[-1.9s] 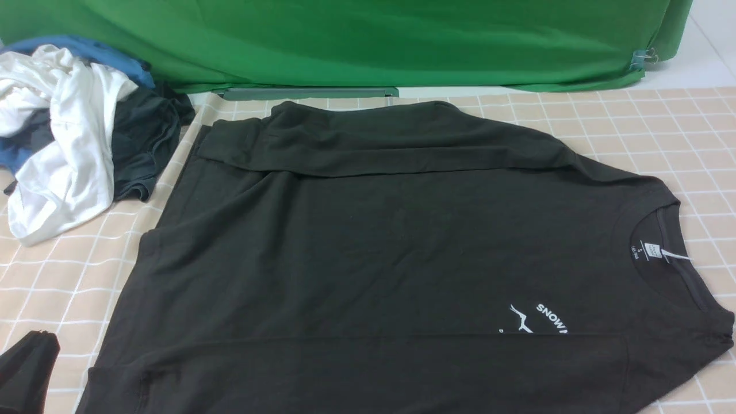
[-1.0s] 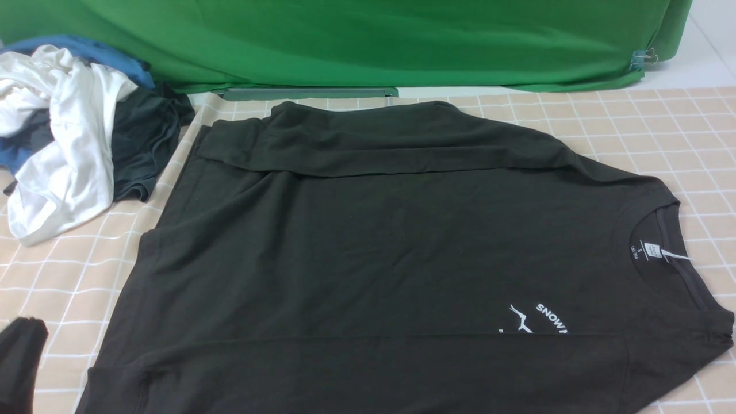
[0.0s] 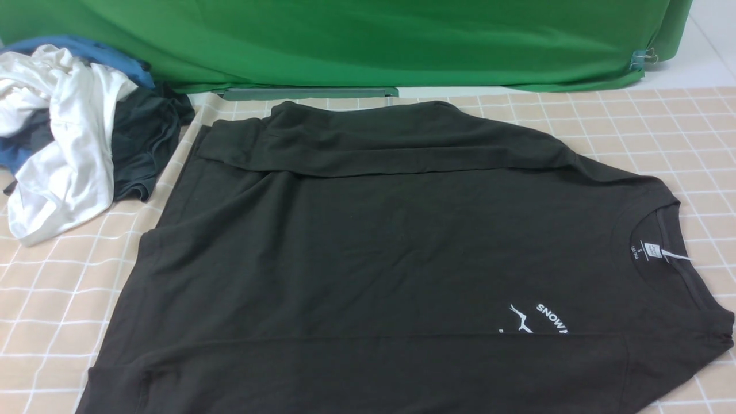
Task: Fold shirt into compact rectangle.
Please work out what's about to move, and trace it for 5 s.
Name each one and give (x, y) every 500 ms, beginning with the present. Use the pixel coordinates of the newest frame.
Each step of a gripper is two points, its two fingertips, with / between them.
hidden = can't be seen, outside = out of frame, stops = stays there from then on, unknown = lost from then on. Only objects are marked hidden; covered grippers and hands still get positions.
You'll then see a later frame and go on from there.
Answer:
robot's left gripper: outside (117, 396)/(119, 396) (98, 376)/(103, 376) (74, 367)/(125, 364) (111, 384)/(119, 383) (98, 345)/(102, 344) (110, 201)/(114, 200) (133, 208)/(138, 208) (128, 117)/(162, 113) (189, 136)/(215, 133) (203, 145)/(227, 144)
robot's right gripper: outside outside (735, 263)/outside (669, 247)/(673, 245) (669, 239)/(672, 237) (669, 238)/(673, 236) (671, 220)/(674, 218) stops

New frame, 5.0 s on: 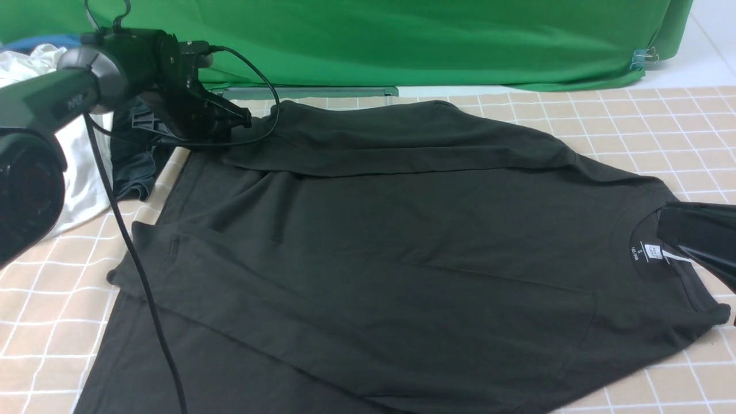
robot's left gripper: (203, 145)/(227, 144) (206, 130)/(209, 130) (177, 123)/(180, 123) (146, 225)/(149, 225) (139, 291)/(156, 290) (136, 239)/(149, 238) (176, 230)/(177, 230) (176, 241)/(177, 241) (175, 241)/(177, 241) (175, 246)/(177, 246) (173, 248)/(175, 248)
robot's right gripper: (670, 221)/(674, 220) (670, 221)/(674, 220) (670, 221)/(674, 220) (670, 221)/(674, 220) (661, 223)/(665, 222) outside (596, 108)/(628, 109) (512, 164)/(546, 155) (525, 156)/(528, 155) (545, 127)/(550, 125) (546, 100)/(564, 96)

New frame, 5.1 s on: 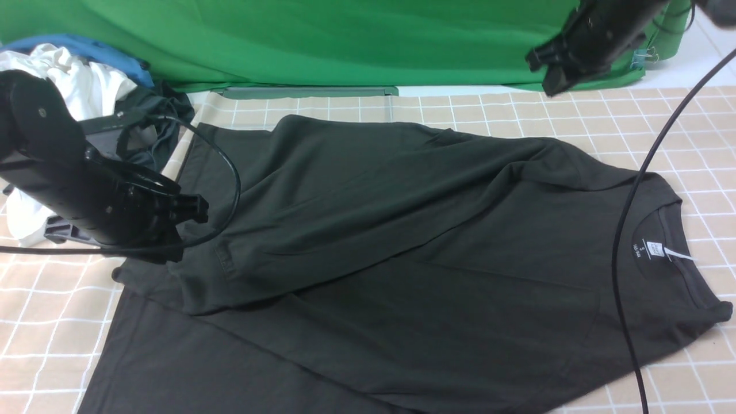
robot's left gripper: (170, 253)/(178, 252) (177, 291)/(216, 284) (166, 278)/(168, 277) (137, 318)/(142, 317) (145, 269)/(178, 264) (210, 302)/(212, 302) (211, 298)/(212, 298) (198, 230)/(200, 230) (160, 280)/(162, 279) (169, 308)/(171, 308) (170, 307)/(172, 306)
robot's right gripper: (546, 89)/(555, 87) (542, 51)/(545, 50) (553, 53)/(556, 52) (615, 78)/(641, 74) (605, 177)/(643, 167) (581, 185)/(590, 180) (603, 143)/(607, 142) (625, 114)/(659, 105) (636, 207)/(645, 205) (578, 292)/(614, 275) (617, 321)/(623, 318)

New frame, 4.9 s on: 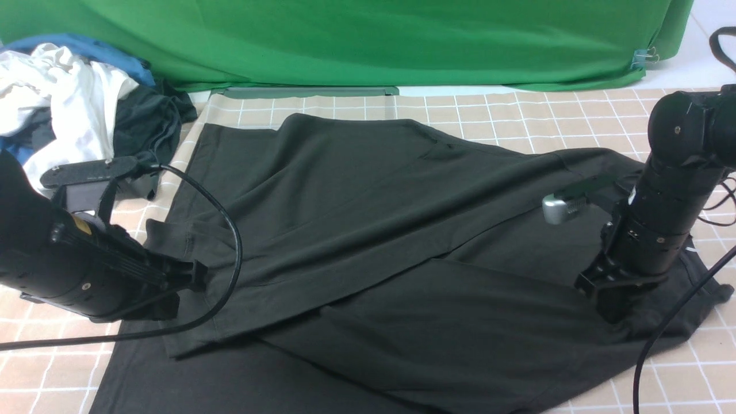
robot's left gripper: (170, 306)/(172, 306) (168, 315)/(170, 315) (169, 324)/(170, 324) (180, 267)/(182, 267) (177, 274)/(179, 274) (175, 275)/(177, 275) (173, 281)/(175, 281) (173, 284)/(175, 284) (70, 398)/(72, 398) outside outside
robot's right gripper: (607, 315)/(613, 312) (643, 321)/(649, 317) (677, 330)/(683, 325) (640, 254)/(675, 236) (469, 112)/(498, 98) (412, 142)/(440, 123) (438, 118)/(440, 117) (454, 106)/(471, 96) (510, 58)/(513, 57) (576, 164)/(579, 162) (607, 182)/(610, 180)

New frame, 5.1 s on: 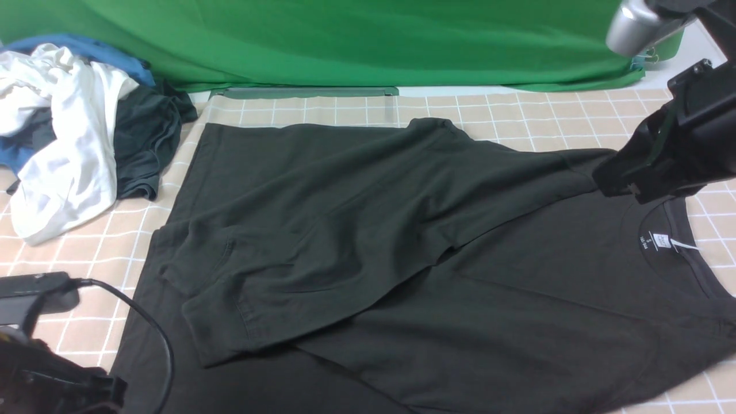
black long-sleeve shirt: (396, 277) (396, 277) (394, 278) (389, 279) (385, 281) (387, 276) (397, 253) (403, 223) (403, 192) stops
robot's left gripper: outside outside outside outside outside outside (58, 342)/(60, 342) (117, 194)/(119, 193) (174, 98)/(175, 97) (176, 108)/(193, 102) (195, 79)/(198, 79)
robot's right gripper: (606, 180)/(609, 178) (602, 166)/(605, 164) (614, 163)/(617, 161) (599, 309)/(615, 289) outside/(518, 410) outside outside/(513, 405) (506, 214)/(510, 206) (481, 127)/(485, 122) (448, 134)/(461, 114) (552, 70)/(556, 67)

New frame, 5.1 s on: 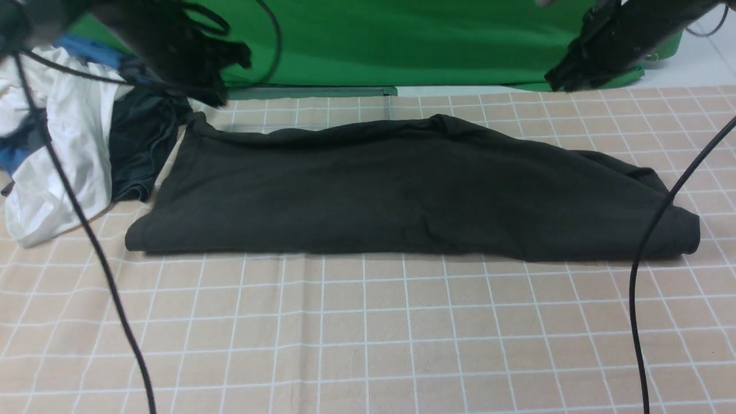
robot's left gripper: (223, 99)/(224, 99) (315, 145)/(316, 145) (247, 107)/(248, 106) (239, 204)/(241, 204) (239, 203)/(241, 203) (240, 202)/(241, 202) (239, 202)/(241, 202) (240, 202)/(241, 202) (239, 202)/(241, 202) (201, 153)/(202, 153) (118, 220)/(124, 219)
robot's right gripper: (564, 84)/(566, 83) (539, 106)/(541, 105) (592, 148)/(594, 147) (596, 160)/(624, 152) (576, 171)/(582, 169) (606, 133)/(609, 132) (594, 140)/(626, 130) (480, 120)/(482, 119) (485, 128)/(489, 126) (674, 69)/(681, 68) (714, 159)/(722, 159)

